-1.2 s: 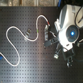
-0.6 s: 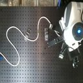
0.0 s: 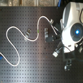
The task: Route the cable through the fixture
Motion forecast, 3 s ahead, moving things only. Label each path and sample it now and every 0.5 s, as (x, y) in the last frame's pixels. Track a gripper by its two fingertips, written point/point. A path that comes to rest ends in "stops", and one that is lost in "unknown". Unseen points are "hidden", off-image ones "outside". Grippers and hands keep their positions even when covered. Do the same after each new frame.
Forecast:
robot's right gripper: (62, 37)/(62, 37) (60, 39)/(60, 38) (60, 39)/(60, 38) (62, 38)/(62, 37) (62, 38)/(62, 38) (61, 39)/(61, 38) (59, 38)/(59, 38)

